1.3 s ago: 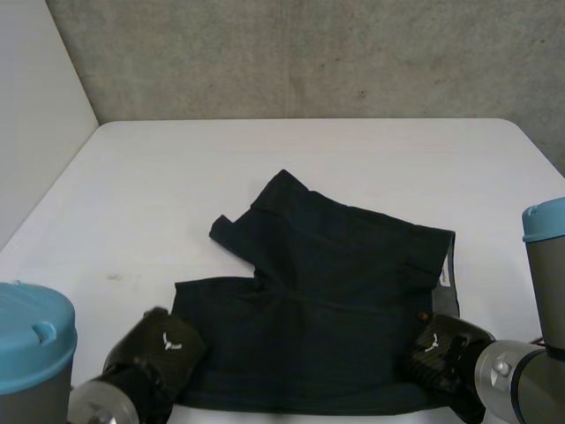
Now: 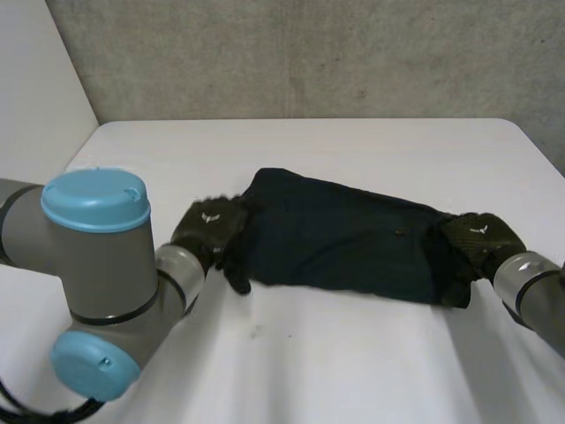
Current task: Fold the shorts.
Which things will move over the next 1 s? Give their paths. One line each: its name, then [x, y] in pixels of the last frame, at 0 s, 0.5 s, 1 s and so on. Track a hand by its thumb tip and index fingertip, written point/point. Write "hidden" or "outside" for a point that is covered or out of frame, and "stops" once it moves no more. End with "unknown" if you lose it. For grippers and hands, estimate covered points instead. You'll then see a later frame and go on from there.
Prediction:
black shorts: [340, 238] [357, 247] [329, 260]
left robot hand: [245, 291]/[255, 208] [228, 278]/[236, 194] [215, 225]/[223, 137]
right robot hand: [448, 269]/[430, 238] [449, 217]/[433, 199] [314, 208]/[298, 186]

